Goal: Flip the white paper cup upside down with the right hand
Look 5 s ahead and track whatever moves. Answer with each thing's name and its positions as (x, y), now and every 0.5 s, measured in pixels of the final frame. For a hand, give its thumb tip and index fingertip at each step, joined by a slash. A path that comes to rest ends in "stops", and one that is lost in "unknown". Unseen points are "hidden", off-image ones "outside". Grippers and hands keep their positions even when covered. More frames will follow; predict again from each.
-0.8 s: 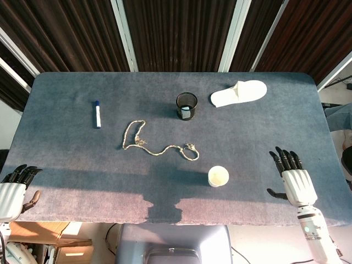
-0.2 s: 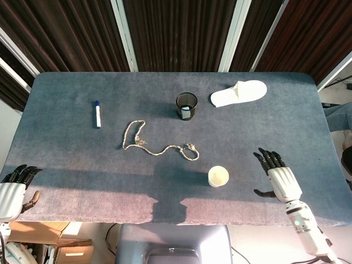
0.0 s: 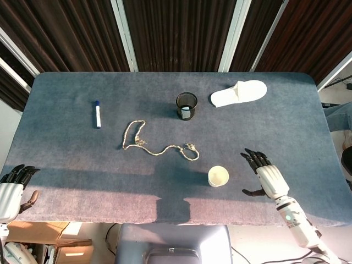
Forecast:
white paper cup: (218, 177) (218, 177) (219, 178) (222, 176) (230, 175) (234, 174) (233, 175) (233, 175) (233, 175) (233, 174) (232, 170)
right robot hand: (243, 190)/(240, 153) (224, 190)/(220, 161) (217, 190)/(213, 167) (220, 187)/(216, 167) (227, 185)/(222, 166) (233, 184)/(223, 163) (238, 184)/(222, 157) (242, 184)/(229, 156) (244, 183)/(235, 161) (244, 180)/(238, 163) (244, 172)/(237, 158)

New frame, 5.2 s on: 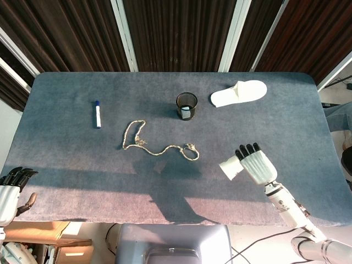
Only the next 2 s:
white paper cup: (232, 167) (226, 168) (223, 170) (223, 175) (223, 177)
right robot hand: (245, 167)/(236, 153) (239, 160)/(237, 149) (234, 161)/(226, 150) (237, 163)/(230, 145) (243, 171)/(236, 141)

